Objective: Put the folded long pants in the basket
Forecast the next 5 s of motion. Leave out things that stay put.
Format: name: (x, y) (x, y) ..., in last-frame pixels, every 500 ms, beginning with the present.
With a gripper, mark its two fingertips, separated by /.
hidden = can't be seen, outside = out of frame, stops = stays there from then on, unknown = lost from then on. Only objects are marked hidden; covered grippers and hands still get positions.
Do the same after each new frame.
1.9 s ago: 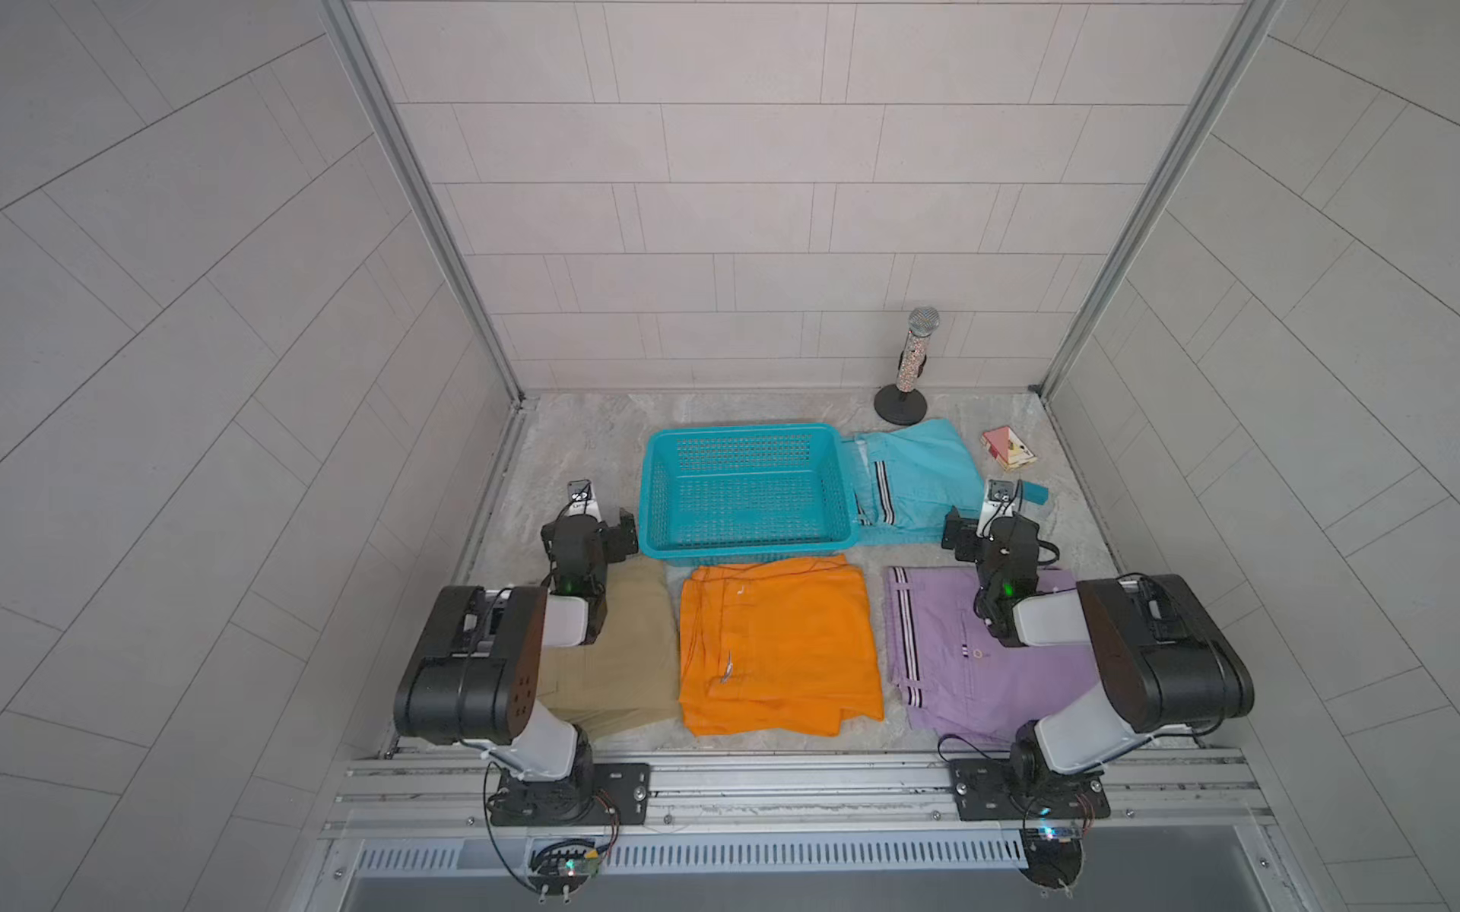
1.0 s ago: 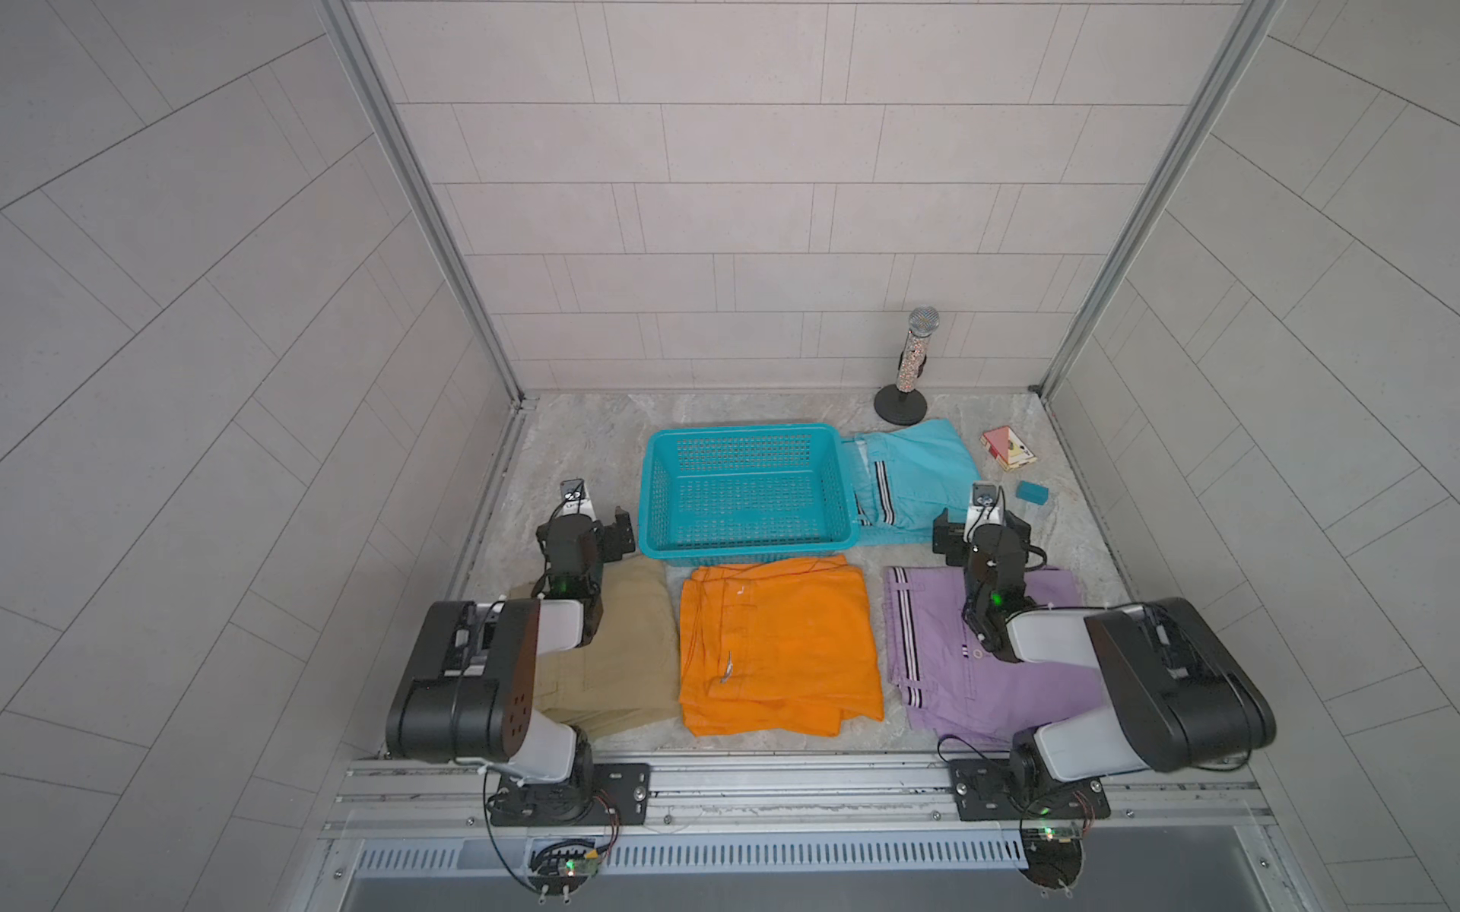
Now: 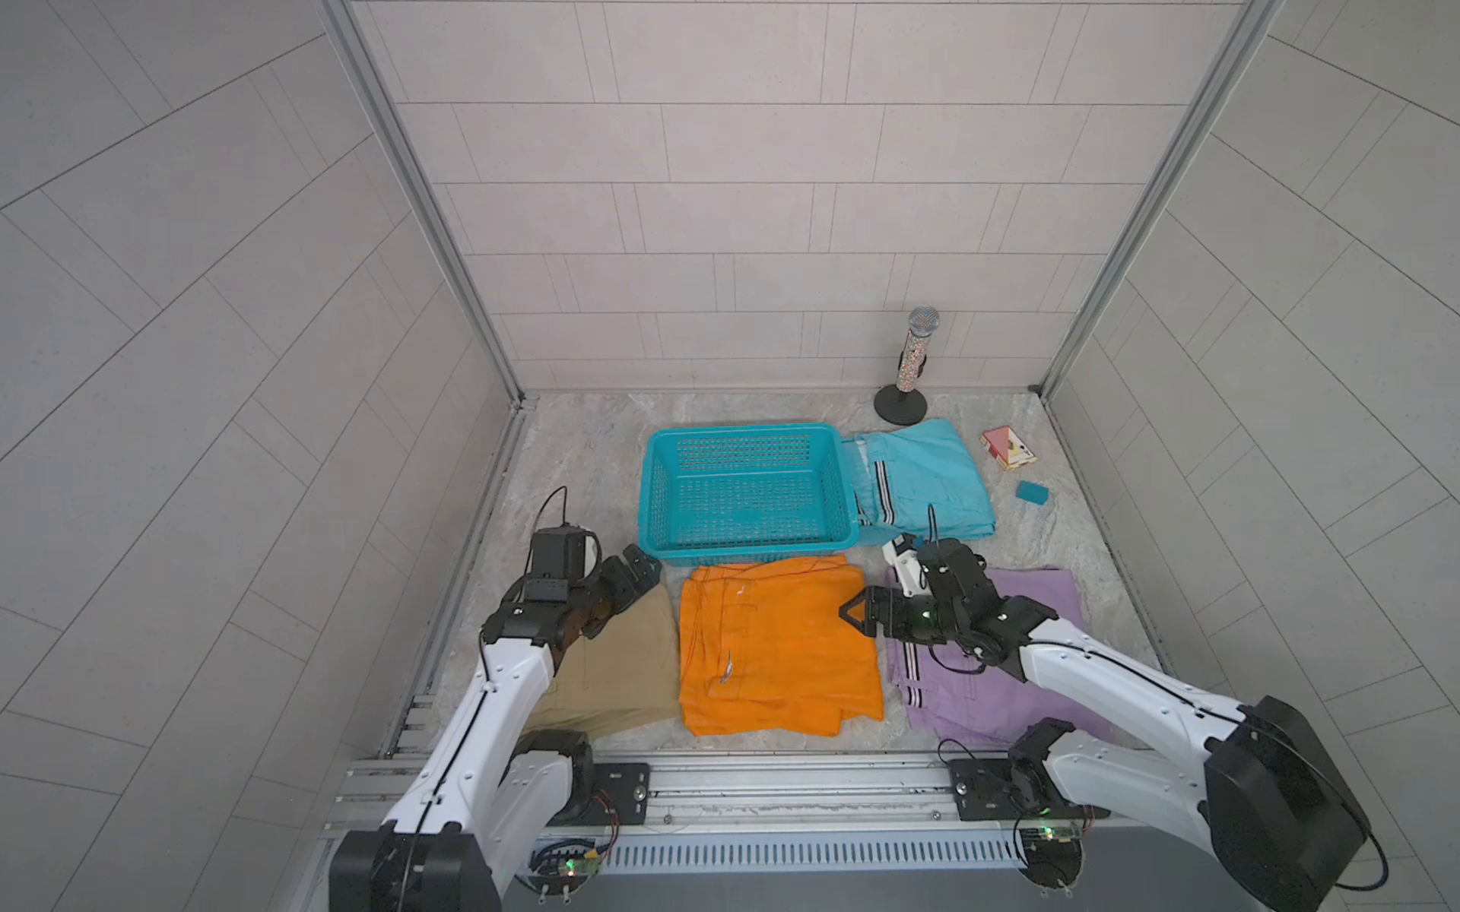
orange folded pants: (780, 648) (780, 648) (789, 646) (793, 645) (791, 647) (792, 643) (776, 545) (750, 478) (748, 495) stops
left gripper: (632, 545)/(657, 572) (668, 558)/(695, 584) (697, 572)/(723, 599) (714, 589)/(737, 617) (719, 619)/(728, 631) (716, 620)/(716, 625) (716, 522)/(716, 527) (697, 461)/(697, 466) (700, 486)/(700, 490) (690, 469)/(697, 488) (683, 441)/(694, 467)
right gripper: (839, 611)/(862, 597) (832, 630)/(855, 607) (854, 636)/(862, 627) (862, 636)/(865, 632) (858, 635)/(860, 630) (867, 634)/(867, 629) (833, 538)/(833, 534) (803, 472)/(805, 467) (801, 495)/(803, 488) (798, 495)/(802, 473) (785, 463)/(795, 444)

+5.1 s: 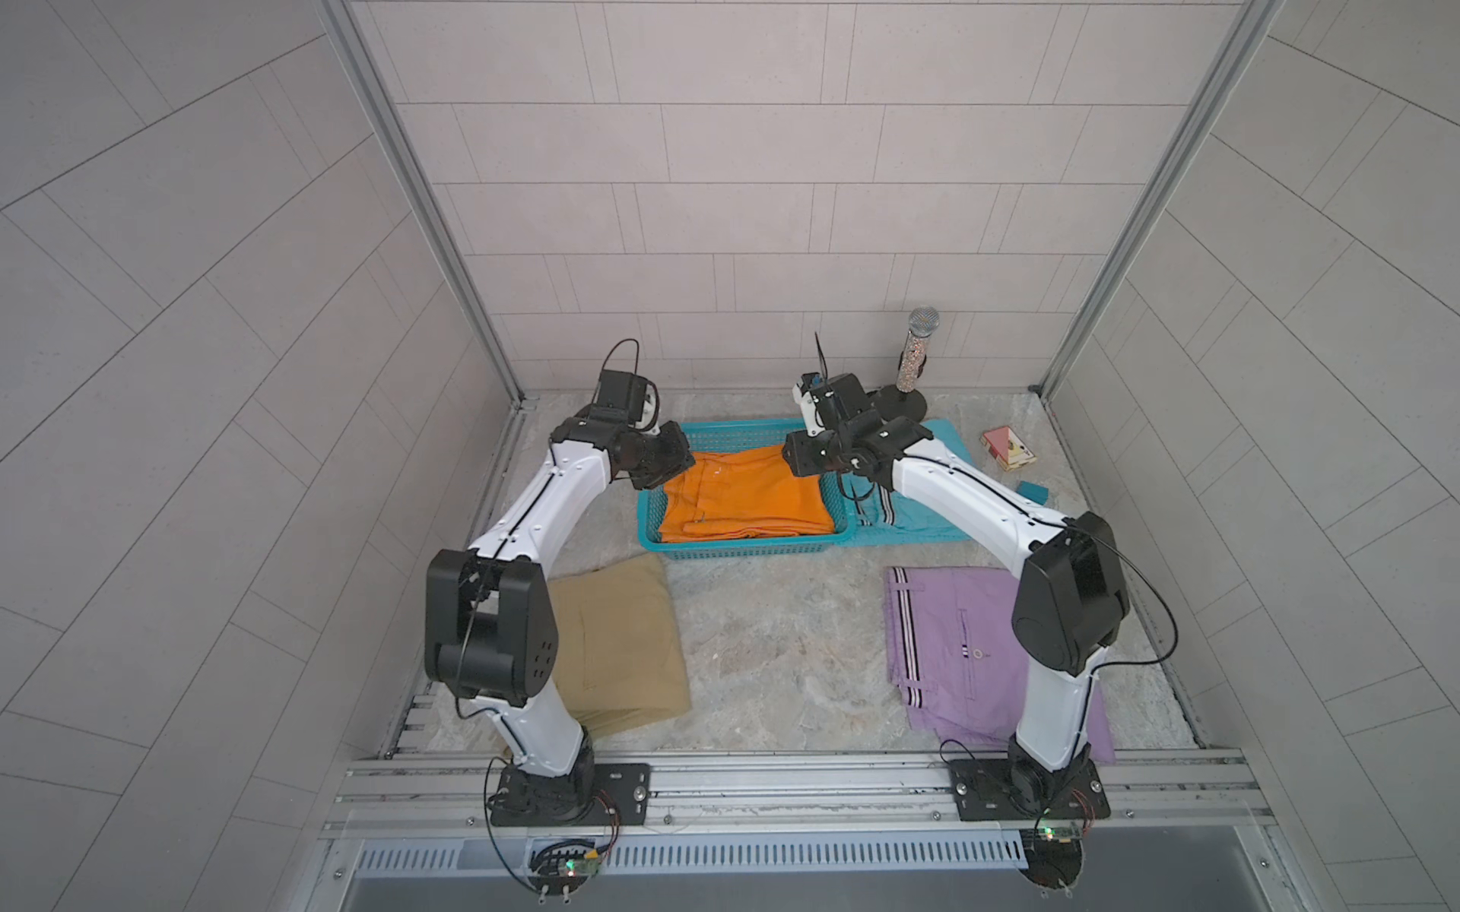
khaki folded pants: (593, 652) (593, 652) (593, 652) (593, 652) (593, 652) (651, 648) (723, 644) (766, 641) (765, 637) (759, 603) (763, 508)
left gripper: (682, 435)/(693, 463) (700, 479)/(714, 499) (641, 458)/(668, 483) (609, 549)/(632, 572) (602, 572)/(625, 595) (625, 584)/(649, 608) (654, 598)/(680, 624) (679, 606)/(702, 631) (695, 626)/(697, 631) (693, 573)/(695, 578) (701, 480)/(701, 484)
right gripper: (782, 456)/(794, 438) (780, 502)/(785, 479) (707, 561)/(735, 547) (682, 682)/(693, 654) (643, 661)/(655, 636) (713, 657)/(717, 651) (786, 658)/(789, 652) (830, 659)/(833, 652) (828, 655)/(830, 648) (819, 617)/(821, 613) (822, 523)/(824, 519)

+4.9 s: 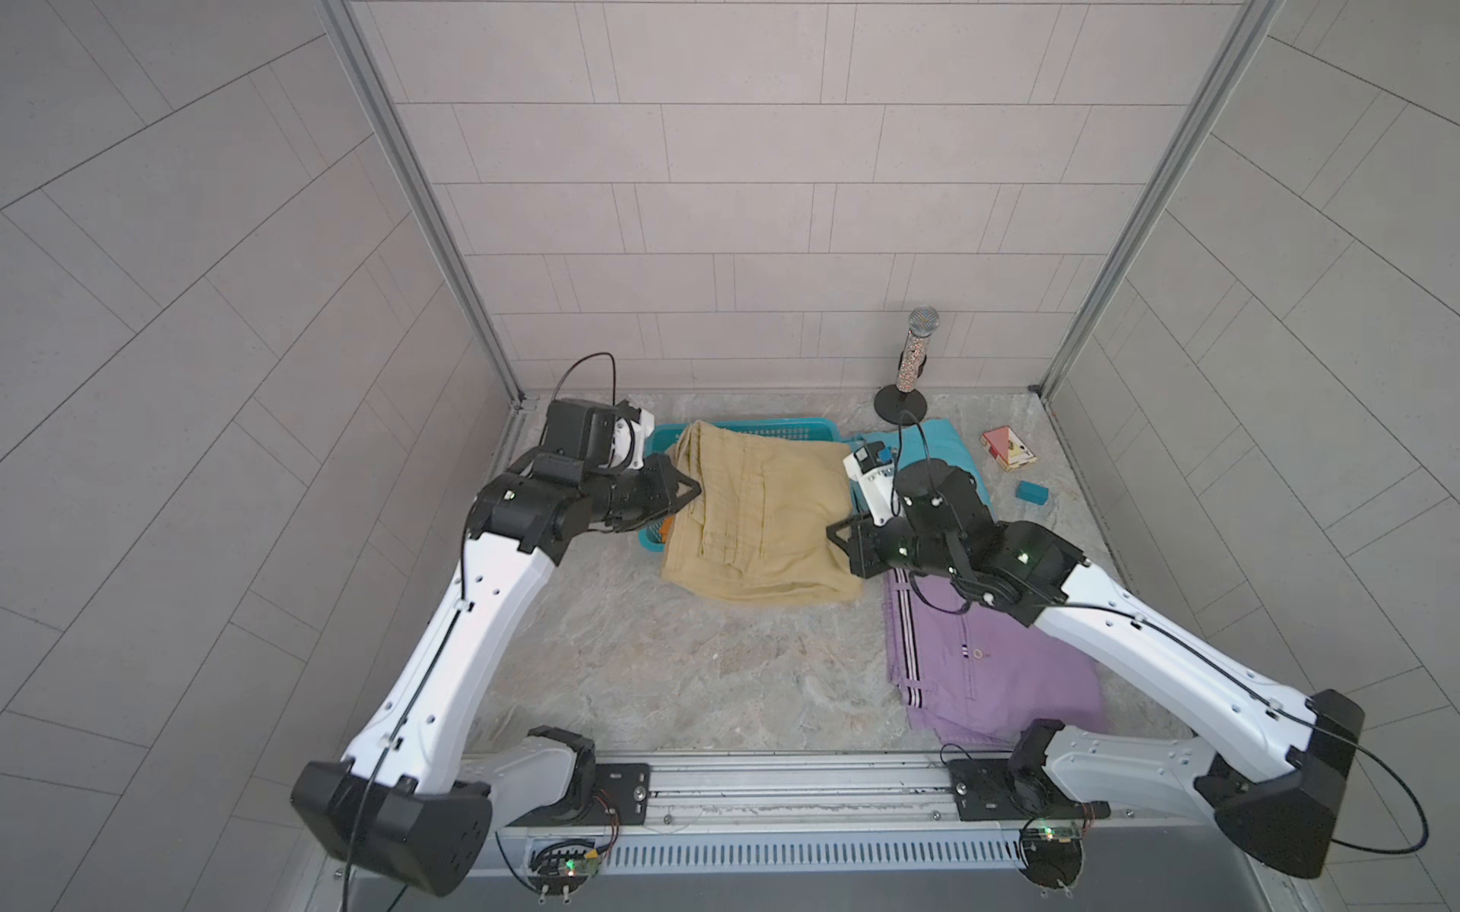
khaki folded pants: (764, 515) (759, 481) (754, 483) stops
left gripper: (700, 486)/(700, 490) (702, 455)/(702, 460) (697, 466)/(699, 472) (674, 433)/(685, 460) (684, 463)/(698, 492) (694, 469)/(707, 496) (690, 420)/(705, 448) (698, 412)/(716, 441) (724, 475)/(750, 501) (792, 593)/(817, 618) (849, 618)/(871, 643)
right gripper: (826, 534)/(828, 529) (807, 482)/(809, 478) (801, 499)/(803, 489) (804, 472)/(814, 453) (794, 498)/(802, 475) (783, 502)/(792, 478) (781, 453)/(795, 433) (787, 441)/(801, 418) (843, 464)/(860, 470) (919, 545)/(947, 586) (931, 572)/(958, 613)

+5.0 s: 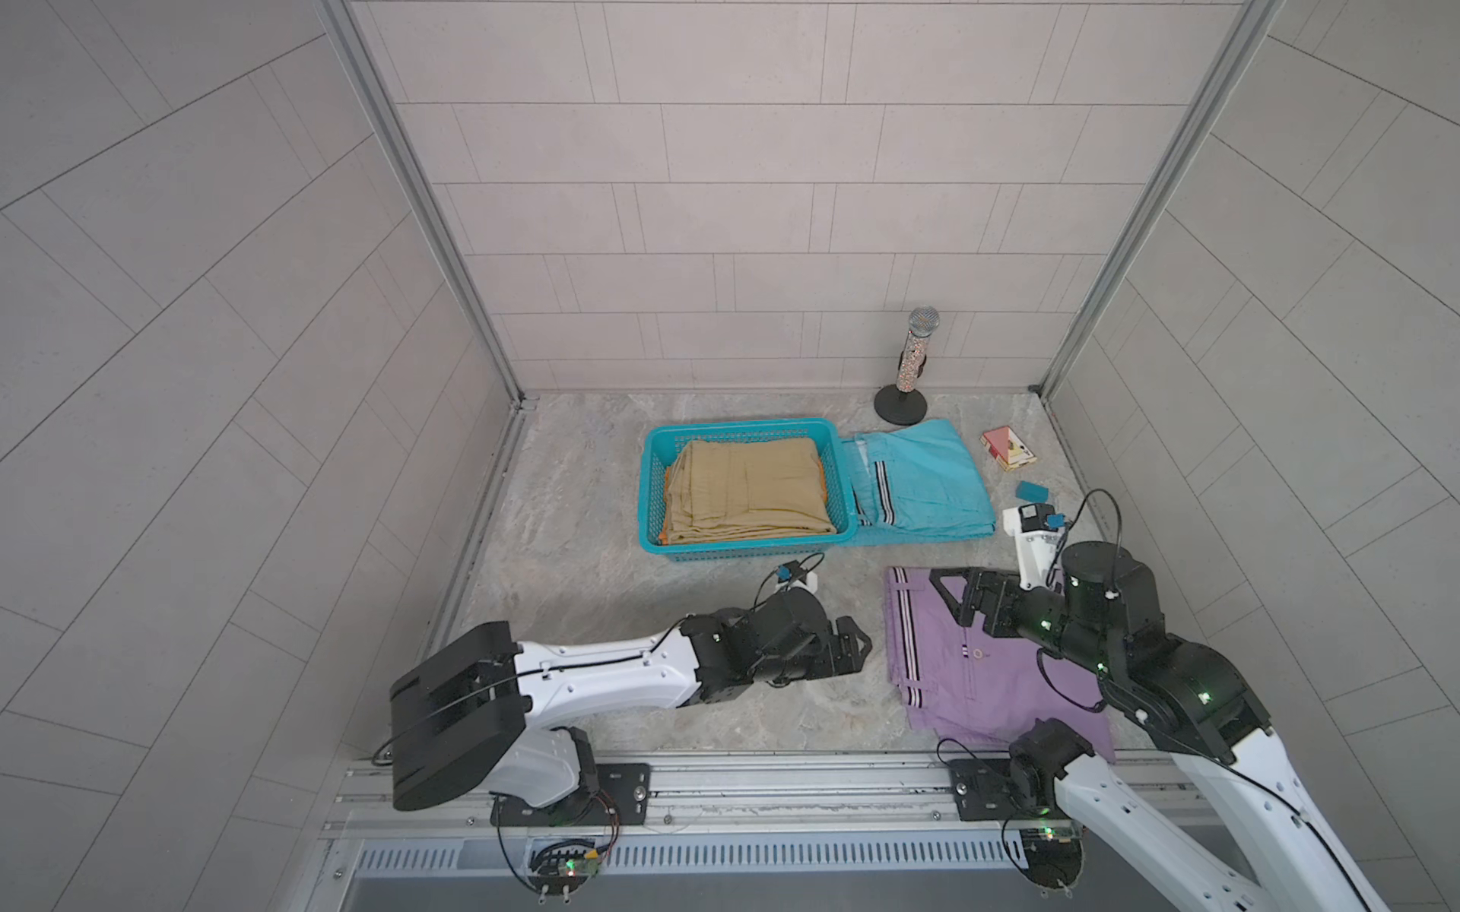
purple folded pants: (995, 657) (995, 657) (995, 657) (999, 654) (842, 625) (819, 636) (817, 636) (817, 636) (813, 644) (816, 609) (786, 496)
left gripper: (849, 618)/(871, 643) (890, 616)/(908, 643) (919, 609)/(940, 638) (910, 643)/(912, 648) (766, 606)/(769, 611) (735, 634)/(737, 641) (730, 604)/(753, 632) (751, 591)/(776, 616) (754, 625)/(760, 633) (751, 597)/(754, 601) (729, 486)/(729, 491)
right gripper: (931, 572)/(958, 613) (972, 575)/(997, 625) (967, 561)/(985, 609) (956, 561)/(976, 609) (922, 584)/(940, 618) (883, 613)/(903, 593) (876, 616)/(890, 593) (876, 616)/(881, 609) (868, 619)/(869, 614) (881, 587)/(881, 583) (847, 481)/(847, 476)

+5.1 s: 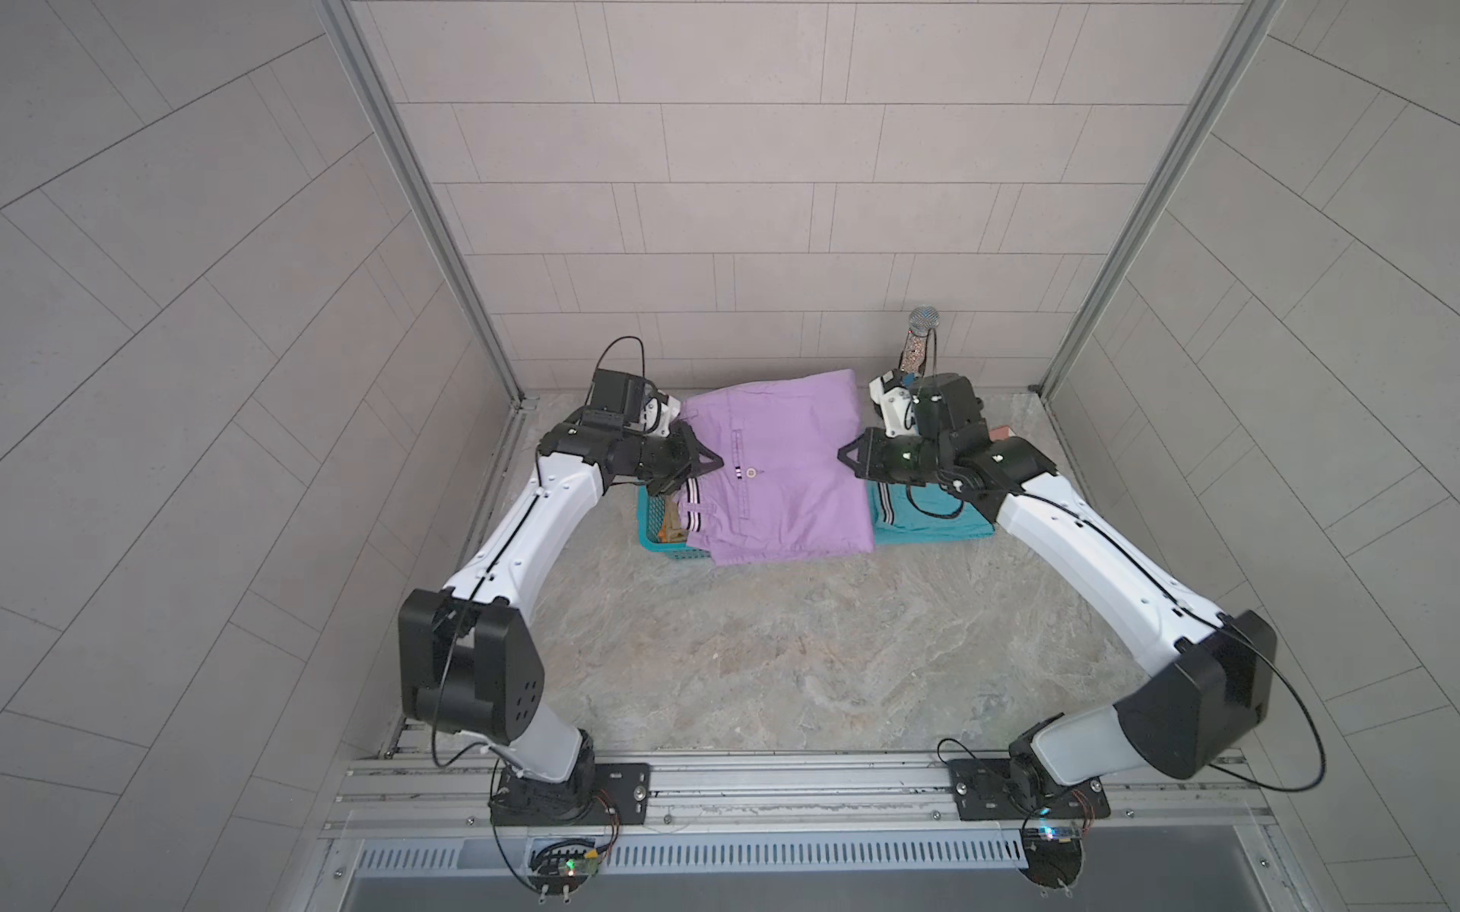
purple folded pants: (778, 470) (764, 472) (751, 474) stops
left gripper: (723, 461)/(723, 465) (715, 461)/(716, 465) (707, 461)/(709, 465) (674, 428)/(691, 457) (689, 446)/(703, 473) (700, 474)/(713, 501) (696, 404)/(710, 431) (694, 416)/(709, 441) (668, 423)/(691, 448) (666, 447)/(692, 472) (671, 470)/(698, 495)
right gripper: (837, 456)/(837, 451) (822, 462)/(824, 457) (806, 468)/(810, 462) (811, 454)/(825, 431) (799, 482)/(814, 459) (799, 500)/(809, 475) (788, 422)/(795, 402) (795, 443)/(799, 421) (894, 464)/(903, 477) (909, 495)/(925, 497) (901, 521)/(920, 505)

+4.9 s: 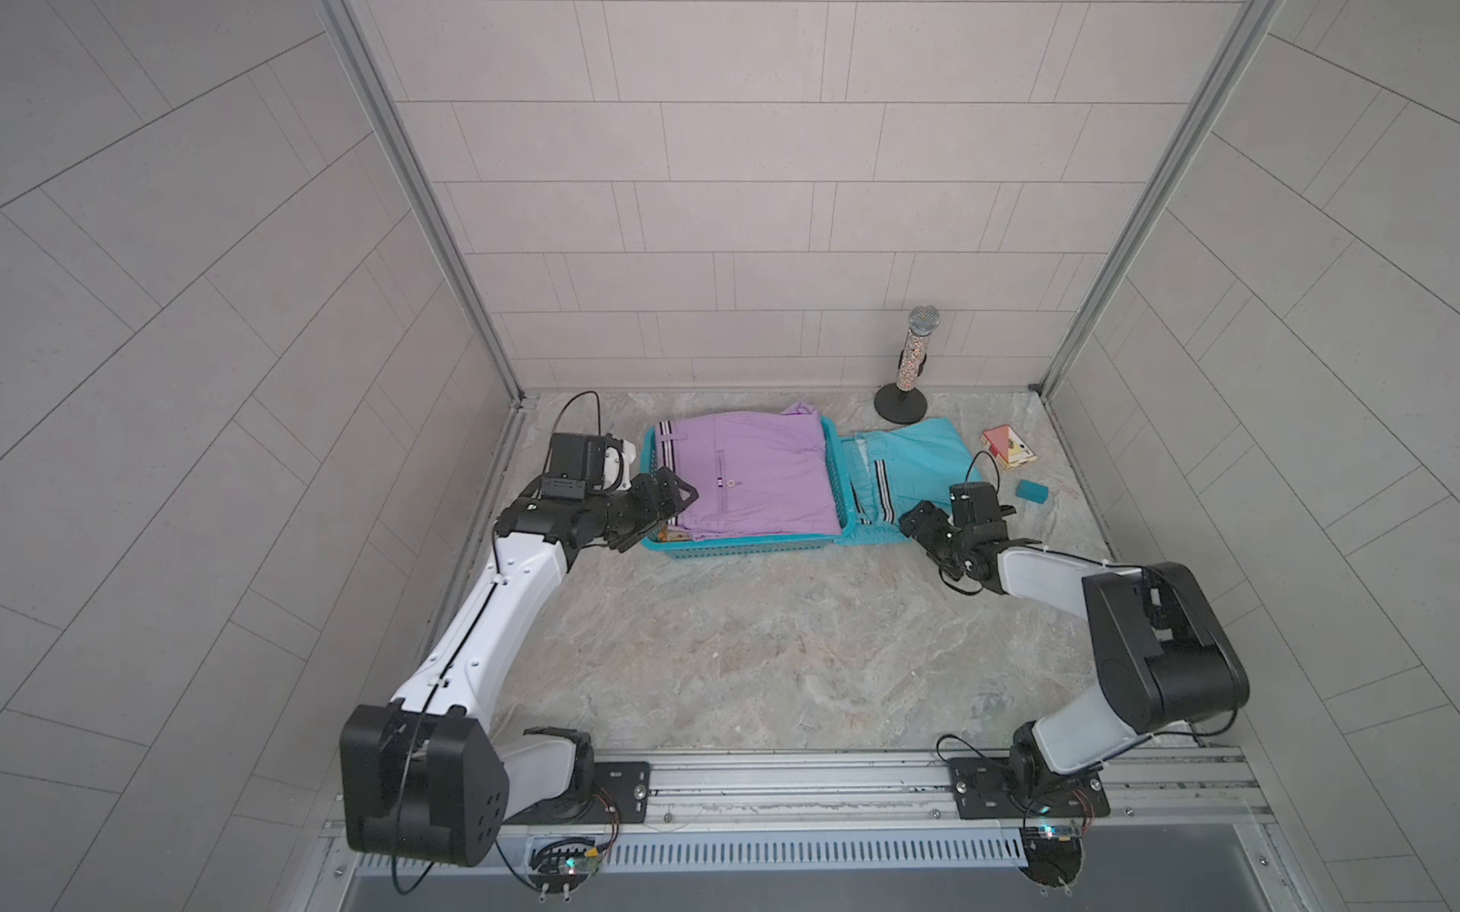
turquoise folded pants: (917, 483) (910, 479) (924, 552) (903, 599) (879, 627) (853, 628) (830, 632) (814, 645) (810, 648) (811, 632) (790, 539)
left gripper: (671, 470)/(698, 495) (671, 472)/(698, 497) (719, 534)/(746, 561) (726, 583)/(752, 614) (735, 615)/(756, 642) (746, 618)/(757, 634) (751, 620)/(754, 627) (732, 618)/(735, 625) (728, 621)/(730, 626) (727, 603)/(729, 608) (714, 508)/(715, 513)
right gripper: (899, 522)/(922, 504) (908, 518)/(915, 508) (947, 593)/(954, 586) (937, 648)/(944, 642) (921, 673)/(932, 672) (896, 651)/(917, 666) (876, 628)/(904, 647) (878, 597)/(899, 575) (868, 607)/(879, 595) (874, 601)/(876, 595) (854, 520)/(854, 515)

